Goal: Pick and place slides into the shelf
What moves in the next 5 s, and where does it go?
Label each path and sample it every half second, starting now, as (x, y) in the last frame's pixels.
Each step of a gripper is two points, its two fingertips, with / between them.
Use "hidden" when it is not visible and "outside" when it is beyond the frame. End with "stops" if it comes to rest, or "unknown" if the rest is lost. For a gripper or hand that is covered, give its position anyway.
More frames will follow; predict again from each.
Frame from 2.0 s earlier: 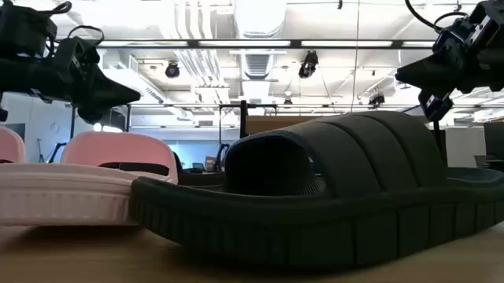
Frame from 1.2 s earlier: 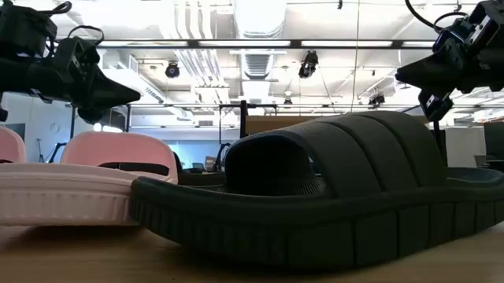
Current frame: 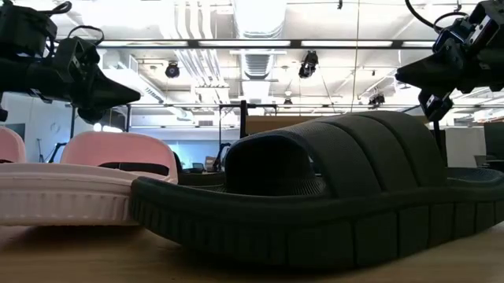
black slide sandal: (327, 191) (327, 191) (327, 191) (327, 191) (327, 191) (327, 191) (327, 191) (309, 193) (301, 195) (315, 190) (299, 156)
robot's right gripper: (397, 76)/(396, 78) (388, 84)/(388, 86) (387, 52)/(386, 55) (388, 36)/(388, 39) (385, 90)/(386, 96) (410, 70)/(410, 108) (356, 81)/(364, 128) (280, 79)/(298, 134) (316, 112)/(333, 154) (331, 107)/(332, 107) (283, 108)/(283, 108)

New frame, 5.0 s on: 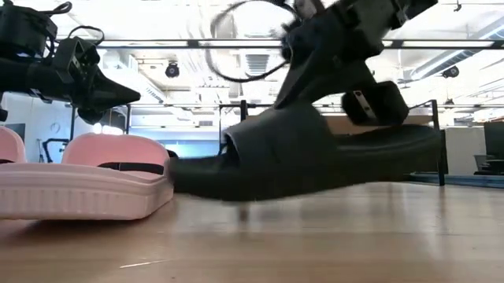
black slide sandal: (299, 156) (326, 154) (337, 157) (324, 166) (310, 175) (310, 175) (310, 175) (310, 175) (288, 174) (286, 174) (277, 173)
robot's right gripper: (283, 108)/(283, 108) (338, 106)/(339, 106) (289, 134)/(289, 135) (283, 136)/(289, 144) (259, 108)/(275, 119) (346, 131)/(346, 131) (387, 149)/(387, 149) (380, 186)/(380, 186) (306, 159)/(306, 159) (338, 167)/(338, 167) (314, 172)/(315, 172)

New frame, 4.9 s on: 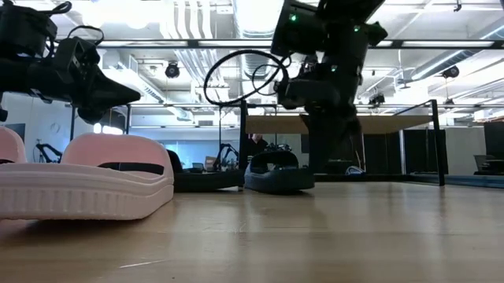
robot's left gripper: (138, 103)/(138, 103) (138, 103)/(138, 103) (138, 103)/(138, 103) (138, 103)/(138, 103) (138, 103)/(138, 103) (140, 47)/(140, 47) (125, 7)/(125, 7) (132, 86)/(132, 86) (144, 119)/(144, 119) (116, 151)/(130, 132) (116, 172)/(135, 152)
robot's right gripper: (314, 170)/(314, 170) (299, 168)/(299, 168) (297, 163)/(297, 163) (220, 99)/(226, 108) (203, 88)/(219, 110) (225, 80)/(239, 99) (232, 90)/(246, 107) (246, 101)/(263, 117) (290, 112)/(309, 123) (315, 113)/(335, 125) (320, 117)/(340, 130)

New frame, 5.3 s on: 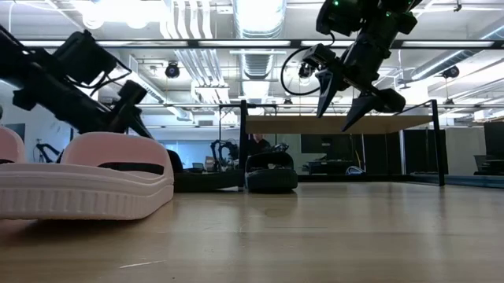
black slide sandal: (183, 175) (194, 171) (191, 124) (244, 142) (297, 160) (350, 178) (328, 169) (306, 159) (277, 163) (311, 169) (327, 170)
robot's left gripper: (144, 165)/(158, 146) (167, 150)/(167, 149) (172, 110)/(172, 110) (235, 93)/(235, 93) (283, 110)/(283, 110) (291, 142)/(297, 120) (281, 107)/(287, 64) (247, 116)/(246, 75) (242, 113)/(241, 69) (262, 126)/(262, 85) (191, 179)/(188, 150)
robot's right gripper: (320, 117)/(340, 130) (319, 117)/(339, 130) (323, 119)/(344, 130) (363, 90)/(386, 102) (424, 68)/(458, 84) (401, 72)/(440, 98) (364, 103)/(365, 104) (376, 164)/(377, 165) (359, 100)/(360, 100) (371, 167)/(371, 167) (430, 200)/(432, 201)

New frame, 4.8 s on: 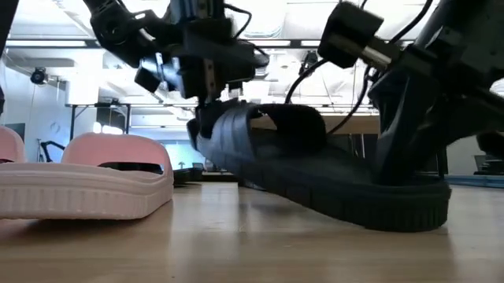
black slide sandal: (319, 167) (339, 175) (358, 184) (429, 182) (429, 182) (429, 182) (429, 181) (429, 180) (427, 153) (402, 143) (374, 152)
pink slide sandal: (80, 179) (103, 175) (91, 175) stops
robot's left gripper: (250, 116)/(247, 73) (173, 170)/(169, 143) (202, 182)/(200, 151) (280, 156)/(283, 122) (182, 123)/(168, 95) (151, 48)/(125, 12) (129, 61)/(108, 33) (132, 65)/(113, 41) (132, 66)/(113, 41) (135, 67)/(119, 44) (137, 67)/(121, 45)
robot's right gripper: (394, 193)/(395, 194) (468, 194)/(470, 195) (379, 137)/(380, 138) (423, 90)/(424, 91) (484, 62)/(484, 63) (392, 86)/(393, 87) (395, 19)/(378, 33) (456, 123)/(419, 110) (374, 166)/(371, 158) (370, 127)/(370, 127) (341, 152)/(340, 151)

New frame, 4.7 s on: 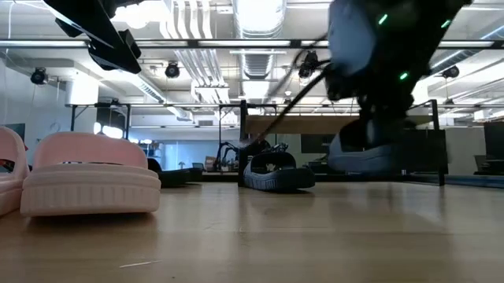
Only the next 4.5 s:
black slide sandal: (386, 148) (367, 155) (348, 163) (355, 171) (347, 169) (334, 167) stops
robot's left gripper: (136, 67)/(120, 44) (137, 68)/(122, 45) (138, 67)/(124, 44) (137, 68)/(124, 45) (138, 68)/(124, 44) (138, 68)/(124, 44) (137, 57)/(130, 25) (26, 69)/(4, 31) outside outside
robot's right gripper: (362, 141)/(362, 140) (333, 156)/(333, 154) (325, 156)/(325, 145) (348, 156)/(346, 143) (332, 146)/(332, 132) (347, 152)/(340, 139) (362, 77)/(361, 86) (376, 28)/(372, 53) (387, 48)/(383, 67) (489, 68)/(463, 76)

